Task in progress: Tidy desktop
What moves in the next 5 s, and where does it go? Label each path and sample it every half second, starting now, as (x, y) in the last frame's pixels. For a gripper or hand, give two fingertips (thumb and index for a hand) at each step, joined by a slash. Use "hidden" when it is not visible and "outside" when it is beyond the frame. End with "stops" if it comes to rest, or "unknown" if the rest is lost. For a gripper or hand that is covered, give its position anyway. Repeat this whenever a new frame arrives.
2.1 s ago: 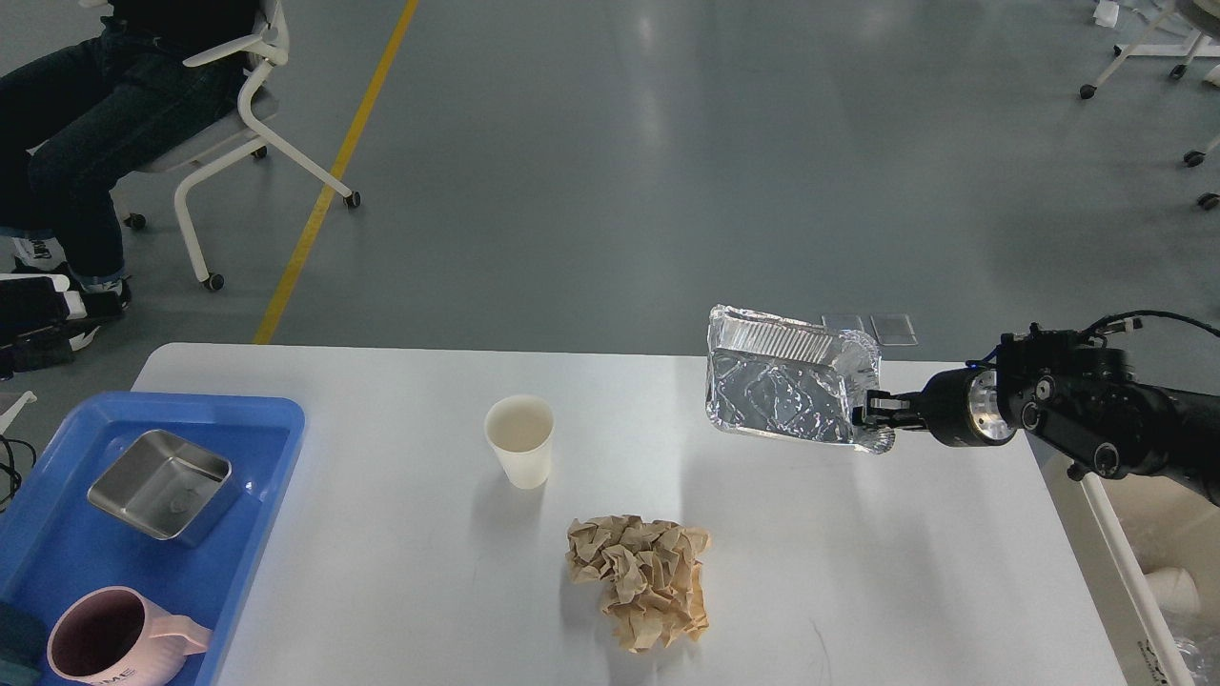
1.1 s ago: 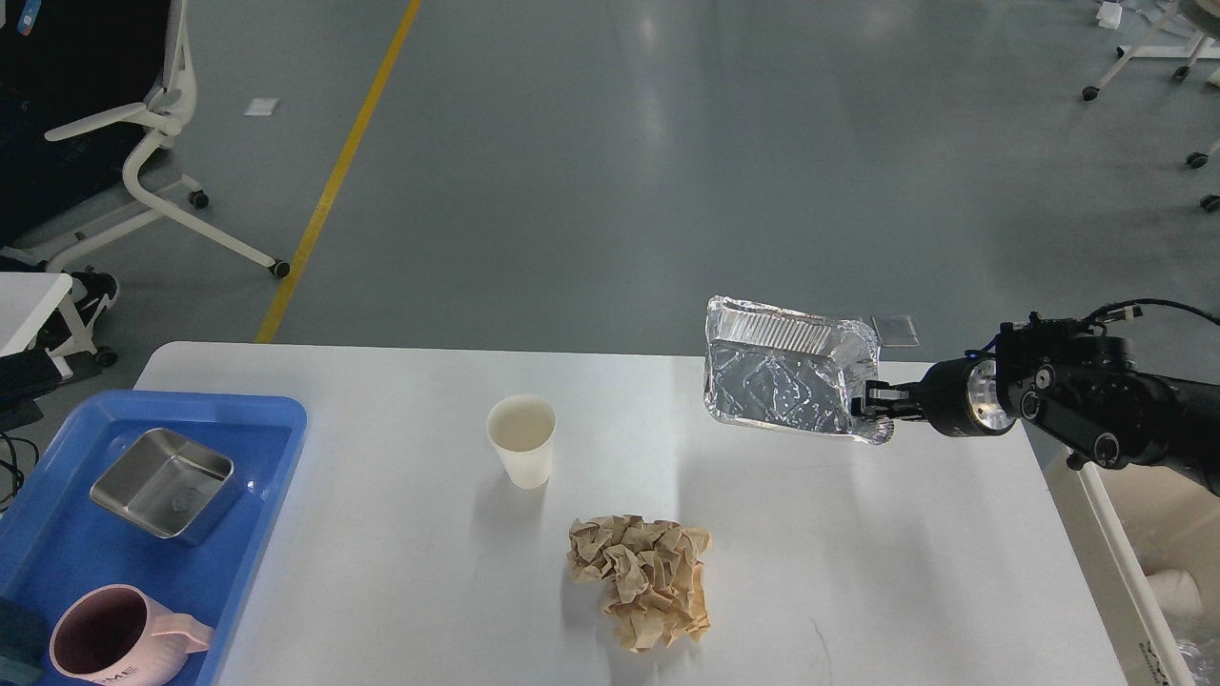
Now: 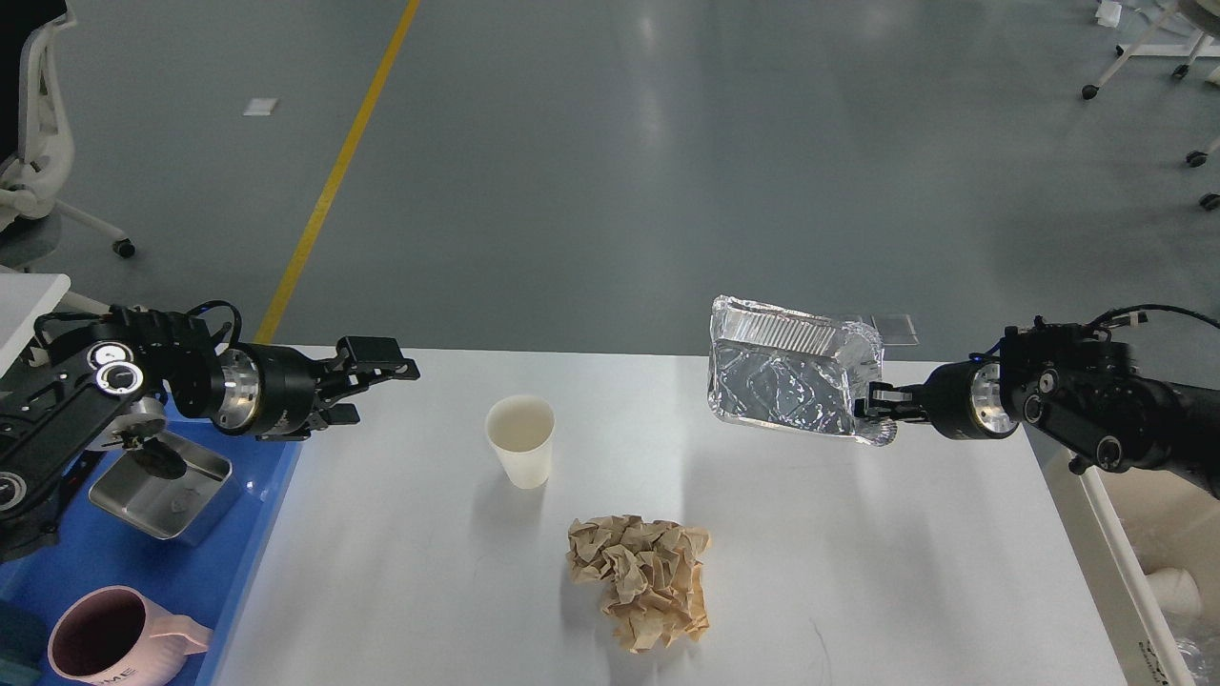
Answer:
aluminium foil tray: (795, 368) (797, 369) (797, 372) (796, 372) (794, 370) (791, 364) (780, 360) (768, 357) (748, 352) (711, 350) (705, 345)
white paper cup: (522, 440) (522, 440) (520, 443) (497, 443) (403, 428) (205, 394) (149, 274) (209, 126) (475, 116) (658, 218) (688, 315)
robot's left gripper: (407, 368)/(352, 409) (499, 420)/(440, 453) (509, 439)/(478, 455) (492, 459)/(492, 459) (414, 456)/(414, 456) (198, 403)/(198, 403) (4, 351)/(4, 351) (178, 115)/(178, 115) (491, 146)/(491, 146) (644, 240)/(644, 240) (668, 322)/(668, 322)
robot's right gripper: (852, 408)/(852, 408) (853, 409)/(853, 409) (852, 410)/(852, 410) (852, 412)/(852, 412) (852, 410)/(852, 410) (848, 403)/(848, 403) (843, 401)/(843, 401) (824, 397)/(824, 397) (798, 390)/(798, 390) (769, 385)/(769, 385) (764, 376)/(764, 376)

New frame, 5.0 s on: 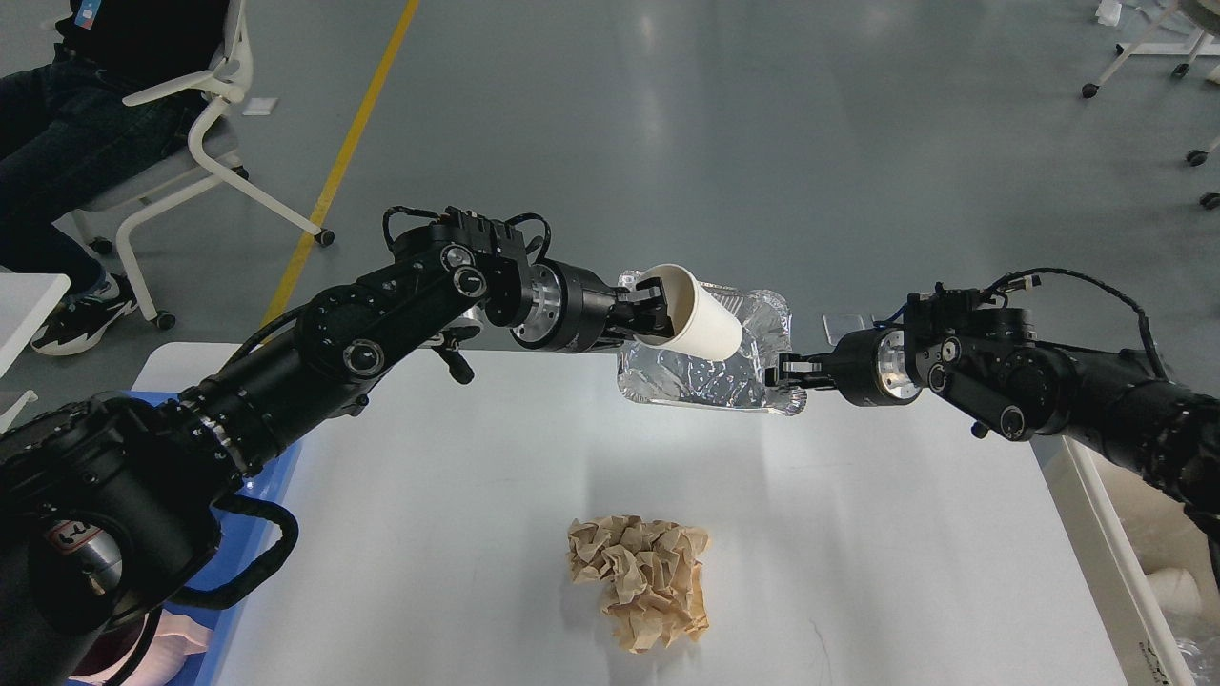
aluminium foil tray: (705, 345) (703, 345) (702, 348) (703, 351) (703, 351) (703, 351) (702, 347) (703, 346) (712, 344) (729, 341) (744, 339)
white paper cup: (688, 314) (673, 331) (692, 348) (736, 358) (738, 358) (738, 356) (736, 354) (737, 353) (746, 352) (764, 349) (778, 347)
robot's left gripper: (668, 321)/(668, 321) (654, 340)/(650, 342) (676, 316)/(623, 344) (636, 304)/(588, 353) (567, 250)/(539, 307) (366, 306)/(342, 357) (135, 335)/(91, 384) (67, 304)/(22, 359) (426, 343)/(375, 382) (592, 473)/(530, 493) (622, 517)/(556, 534)
robot's right gripper: (764, 376)/(764, 376) (762, 377)/(762, 377) (763, 377)/(763, 377) (769, 375)/(769, 375) (768, 375)/(768, 375) (769, 374)/(769, 374) (768, 372)/(768, 372) (768, 372)/(768, 372) (775, 370)/(775, 370) (799, 368)/(799, 368) (805, 368)/(805, 368)

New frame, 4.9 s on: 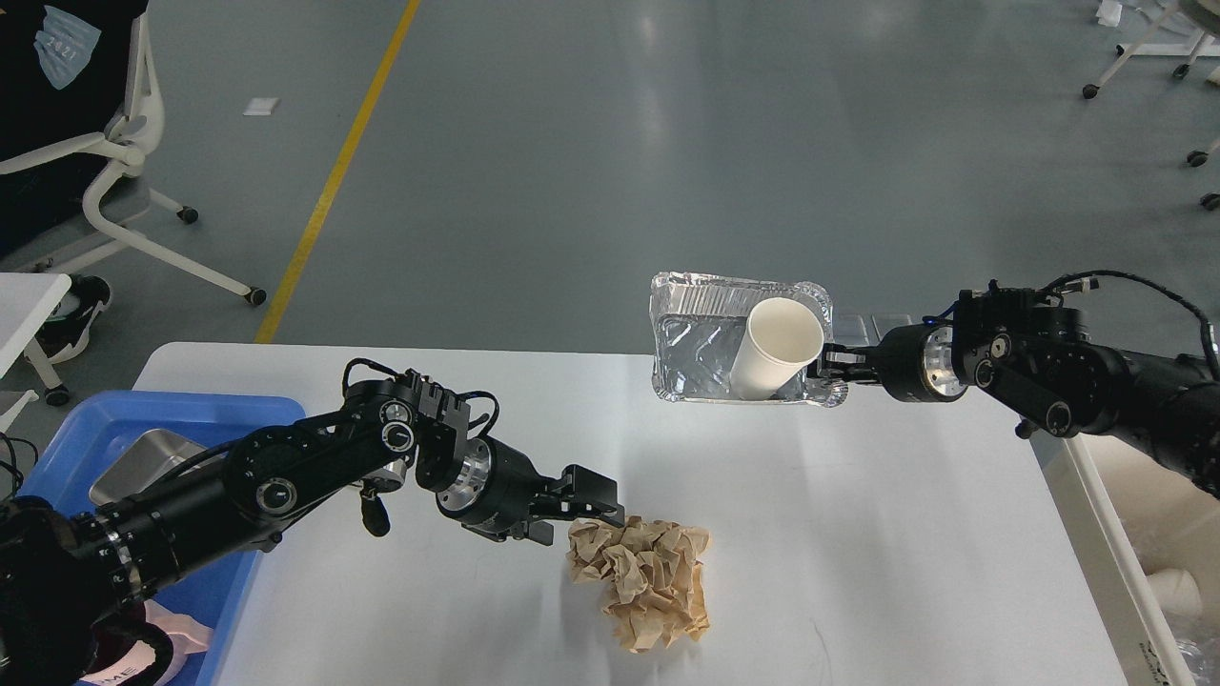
aluminium foil tray: (743, 339) (749, 341) (751, 341) (751, 341) (755, 341) (755, 337) (754, 335) (753, 333) (761, 330) stops
crumpled brown paper: (642, 577) (642, 579) (706, 551) (724, 543) (726, 547) (726, 547) (726, 547) (726, 547) (694, 549) (496, 562) (496, 561)
hand on the left: outside outside outside outside outside (265, 118)/(269, 133) (426, 225)/(428, 253) (592, 336)/(593, 377) (689, 447)/(677, 505) (507, 453)/(481, 505) (516, 224)/(533, 239)
hand on the right: outside outside outside outside outside (311, 103)/(318, 116) (437, 120)/(449, 129) (569, 137)/(584, 143) (670, 162)/(687, 165) (679, 164)/(694, 169) (592, 124)/(613, 127)
robot's left gripper: (620, 510)/(555, 526) (604, 564)/(582, 568) (606, 562)/(606, 562) (605, 545)/(605, 545) (574, 435)/(531, 468) (304, 376)/(272, 421) (15, 349)/outside outside (44, 312)/outside (232, 322)/(175, 362) (477, 433)/(417, 447)
robot's right gripper: (804, 368)/(804, 368) (808, 372)/(808, 372) (811, 371)/(811, 371) (813, 371)/(813, 371) (817, 372)/(817, 372) (815, 367)/(815, 367) (806, 364)/(806, 364) (812, 361)/(812, 361) (822, 360)/(822, 360) stops

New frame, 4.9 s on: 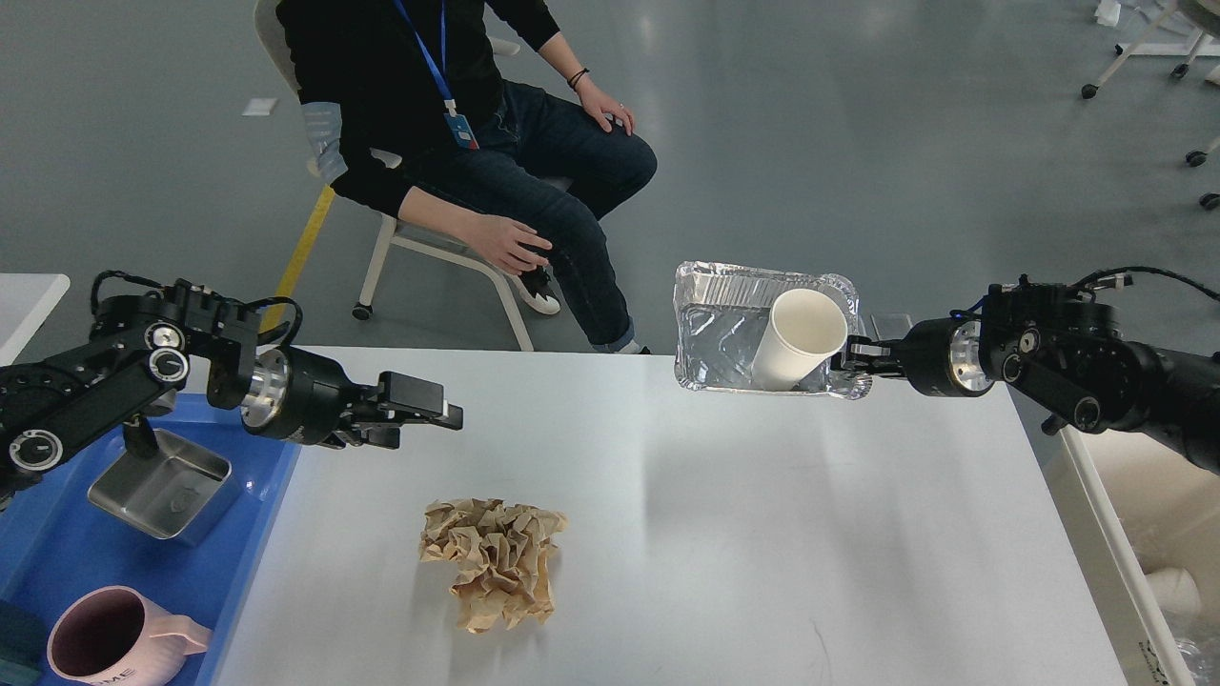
crumpled brown paper: (496, 560) (497, 562) (507, 559) (514, 565) (518, 542) (362, 414) (311, 182) (505, 95) (676, 243) (698, 279) (716, 297)
hand on the left: (534, 232)/(551, 246) (410, 177)/(427, 199) outside outside outside outside outside outside outside outside outside
hand on the right: (606, 130)/(627, 132) (510, 91)/(528, 98) outside outside outside outside outside outside outside outside outside
robot's left gripper: (456, 411)/(397, 429) (490, 521)/(424, 521) (502, 546)/(435, 544) (503, 562)/(488, 561) (508, 550)/(508, 550) (384, 435)/(384, 435) (194, 165)/(194, 165) (489, 102)/(489, 102) (665, 256)/(665, 256) (697, 286)/(652, 294) (720, 277)/(648, 298)

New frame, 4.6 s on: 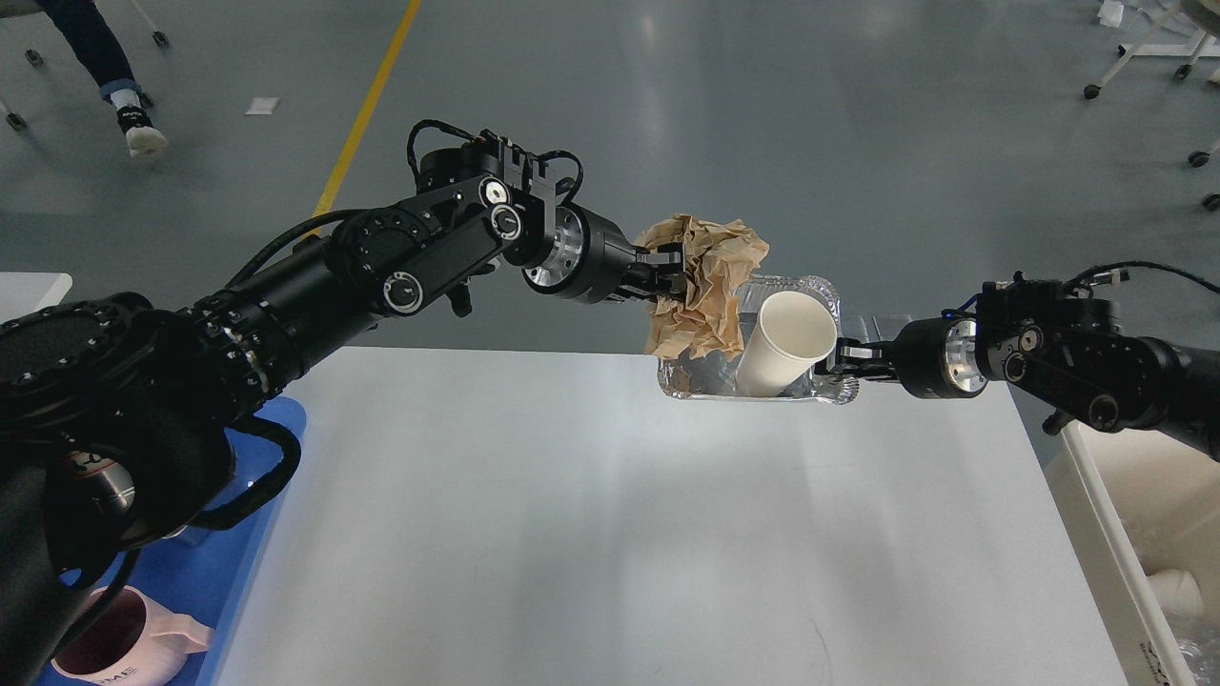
aluminium foil tray: (751, 335) (764, 334) (778, 334) (839, 302) (1024, 299) (1159, 374) (1212, 419) hidden (1193, 602) hidden hidden
white paper cup: (787, 343) (801, 342) (814, 341) (877, 300) (1074, 304) (1193, 381) hidden hidden hidden hidden hidden
crumpled brown paper: (701, 284) (718, 299) (735, 314) (801, 259) (1017, 228) (1163, 296) (1216, 377) hidden (1205, 587) (1189, 612) (1189, 612)
hand on the left: outside outside outside outside outside outside outside outside (10, 164)/(27, 208) (57, 235)/(56, 258) (43, 233)/(39, 249)
hand on the right: outside outside outside outside outside outside outside outside (221, 65)/(257, 101) (194, 185)/(212, 207) (184, 230)/(199, 254)
robot's left gripper: (705, 280)/(636, 293) (721, 277)/(649, 299) (731, 191)/(670, 243) outside/(584, 33) (444, 114)/(512, 173) (446, 132)/(512, 190) (437, 161)/(502, 216) (433, 168)/(496, 224) (438, 161)/(500, 218) (420, 132)/(485, 191) (413, 143)/(478, 201)
robot's right gripper: (811, 364)/(811, 364) (823, 363)/(823, 363) (840, 362)/(840, 362) (884, 336)/(884, 336) (1062, 350)/(1062, 350) (1181, 444)/(1181, 444) outside outside outside outside (1037, 111)/(955, 166)

